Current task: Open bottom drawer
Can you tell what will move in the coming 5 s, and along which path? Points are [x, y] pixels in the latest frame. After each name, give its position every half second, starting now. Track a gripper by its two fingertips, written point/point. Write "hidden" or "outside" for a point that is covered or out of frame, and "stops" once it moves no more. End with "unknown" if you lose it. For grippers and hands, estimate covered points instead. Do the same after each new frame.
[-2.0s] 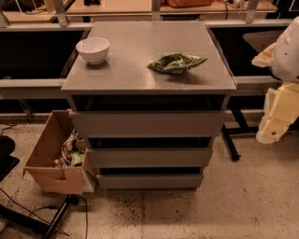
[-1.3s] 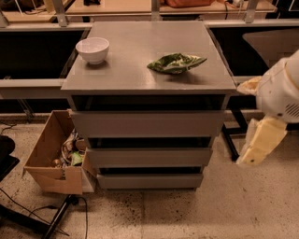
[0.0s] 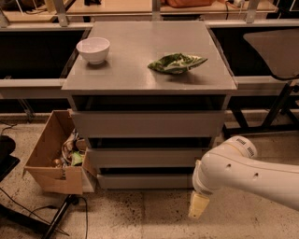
robot gripper with yellow fingers: [197, 162]/[192, 217] [197, 161]/[192, 216] [194, 165]/[189, 217] [187, 171]/[183, 220] [183, 168]/[182, 211] [185, 168]/[183, 210] [181, 171]/[181, 211] [178, 172]/[178, 207] [177, 174]/[178, 195] [179, 177]/[180, 186] [182, 182]/[183, 189]

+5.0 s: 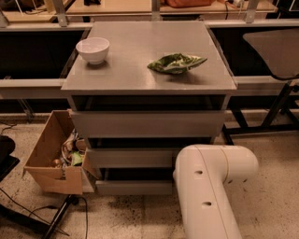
grey bottom drawer: [150, 182] [150, 184] [150, 184] [150, 186] [150, 188] [150, 188] [150, 189] [151, 192] [150, 194] [150, 196] [150, 197]
robot gripper with yellow fingers: [182, 182]/[183, 189] [183, 185]/[183, 192] [183, 185]/[184, 193] [185, 190]/[186, 197] [186, 192]/[186, 199] [186, 193]/[186, 200] [186, 194]/[186, 201] [189, 202]/[189, 209] [190, 206]/[190, 214] [190, 209]/[191, 217] [192, 211]/[192, 219]

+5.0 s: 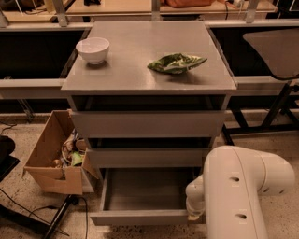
grey bottom drawer: [150, 197] [150, 198] [150, 198] [150, 198] [150, 199] [150, 199] [150, 199] [150, 199] [151, 201] [151, 204] [151, 205]
robot gripper with yellow fingers: [192, 211]/[192, 219] [192, 212]/[193, 220] [193, 213]/[193, 221] [193, 213]/[194, 222] [194, 214]/[194, 222] [194, 211]/[195, 226] [195, 202]/[198, 237] [195, 207]/[197, 237] [195, 215]/[197, 237] [196, 224]/[197, 236] [197, 228]/[198, 237]

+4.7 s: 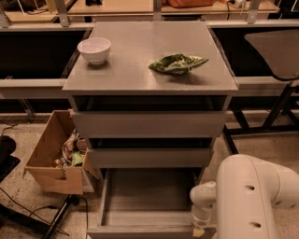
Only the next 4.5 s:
robot gripper with yellow fingers: [197, 227]/[197, 236] [198, 229]/[198, 237] [199, 231]/[199, 237] [199, 232]/[200, 237] [199, 233]/[200, 237] [199, 234]/[200, 237] [199, 231]/[201, 237] [200, 224]/[203, 237] [203, 215]/[209, 237] [212, 218]/[223, 237]

